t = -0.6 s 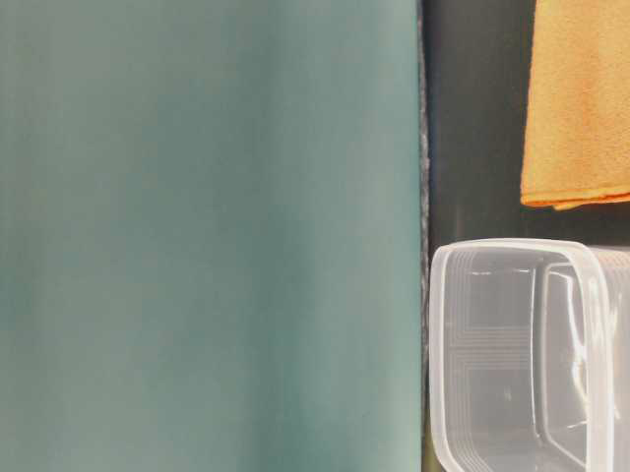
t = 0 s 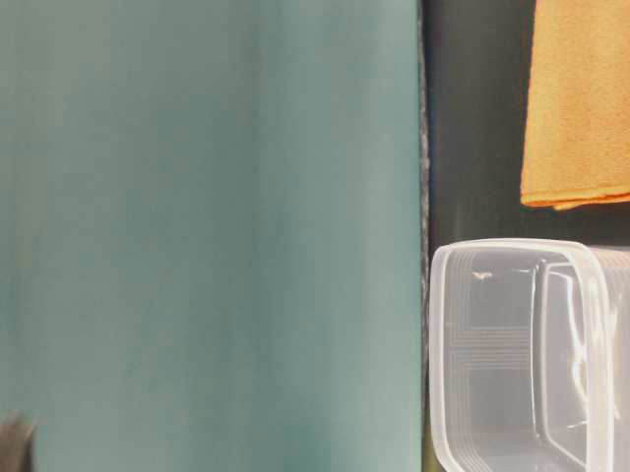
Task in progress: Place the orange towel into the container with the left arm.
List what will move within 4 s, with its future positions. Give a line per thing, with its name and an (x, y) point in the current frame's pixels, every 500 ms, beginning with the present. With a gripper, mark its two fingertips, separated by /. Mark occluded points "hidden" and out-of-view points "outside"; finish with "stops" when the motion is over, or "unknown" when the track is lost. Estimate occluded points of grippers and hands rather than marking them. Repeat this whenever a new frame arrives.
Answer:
orange towel: (581, 100) (581, 100) (581, 100) (581, 100) (469, 116) (358, 132) (246, 147) (340, 245) (434, 343)
black robot gripper: outside outside outside (572, 60)/(574, 76) (448, 90)/(449, 105) (324, 120)/(325, 133) (200, 150)/(200, 162) (296, 258)/(298, 271) (393, 366)/(397, 380)

